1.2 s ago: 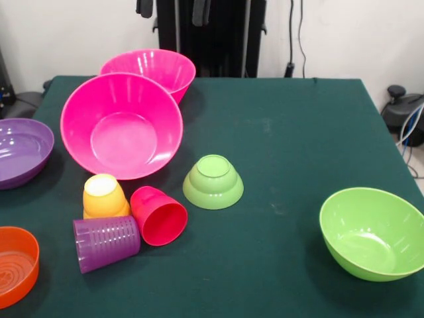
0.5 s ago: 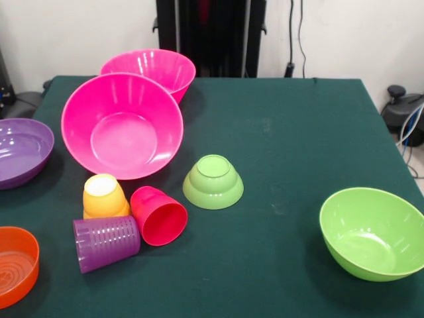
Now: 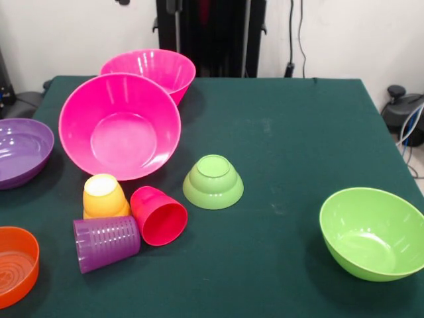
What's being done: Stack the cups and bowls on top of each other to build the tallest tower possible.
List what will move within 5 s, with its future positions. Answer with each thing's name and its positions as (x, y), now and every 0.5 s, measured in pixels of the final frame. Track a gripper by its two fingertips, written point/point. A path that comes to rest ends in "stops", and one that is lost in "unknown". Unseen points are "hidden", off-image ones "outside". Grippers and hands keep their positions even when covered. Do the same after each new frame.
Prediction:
gripper: (169, 12)/(132, 6) (175, 57)/(142, 52) (183, 90)/(153, 86) (180, 123)/(151, 118) (183, 149)/(154, 144) (237, 178)/(205, 174) (235, 184)/(204, 180) (196, 168)/(167, 163) (217, 140)/(189, 136) (219, 135)/(191, 131) (215, 162)/(188, 157)

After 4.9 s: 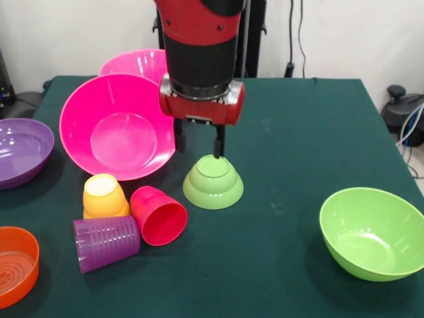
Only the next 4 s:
gripper: (215, 157)/(188, 153) (220, 168)/(194, 164) (231, 168)/(205, 164) (218, 184)/(194, 179) (217, 184)/(194, 180) (225, 172)/(202, 167) (221, 165)/(196, 160) (221, 155)/(198, 150) (222, 157)/(199, 153)

